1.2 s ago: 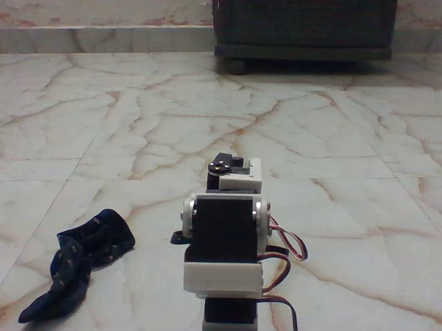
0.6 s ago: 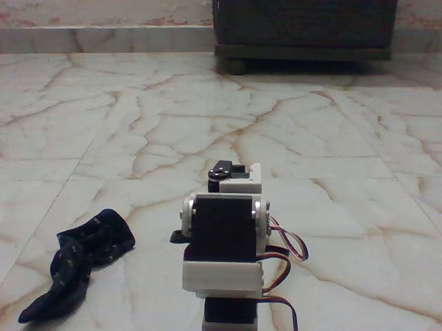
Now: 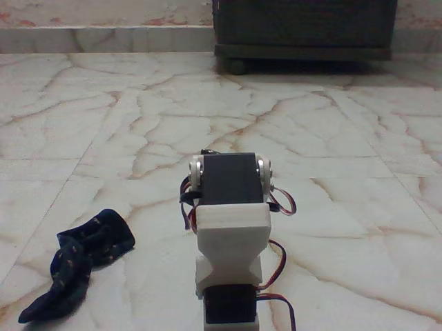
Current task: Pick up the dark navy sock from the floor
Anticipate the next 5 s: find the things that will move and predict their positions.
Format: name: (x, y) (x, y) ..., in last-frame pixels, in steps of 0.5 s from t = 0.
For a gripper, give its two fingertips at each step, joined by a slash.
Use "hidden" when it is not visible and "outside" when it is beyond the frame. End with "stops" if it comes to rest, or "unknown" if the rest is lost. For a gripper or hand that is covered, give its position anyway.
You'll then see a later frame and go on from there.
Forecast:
dark navy sock: (80, 265) (80, 265) (80, 265) (80, 265) (80, 266) (79, 268) (86, 267) (112, 257) (167, 245) (214, 240) (251, 225)
gripper: (225, 175)/(225, 175) (194, 221)/(194, 221) (152, 251)/(152, 250) (121, 264)/(118, 258) (90, 275)/(85, 269) (79, 290)/(73, 284) (82, 296)/(82, 296) (110, 265)/(109, 265) (169, 231)/(169, 230) (205, 212)/(205, 212) (242, 203)/(241, 203)

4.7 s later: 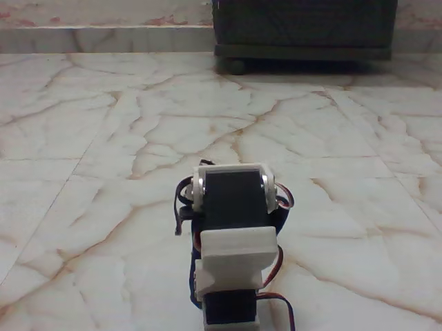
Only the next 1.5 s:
dark navy sock: (231, 238) (264, 217) (271, 206) (278, 195)
gripper: (219, 209)/(219, 209) (246, 192)/(246, 192) (251, 165)/(250, 164) (253, 157)/(253, 156)

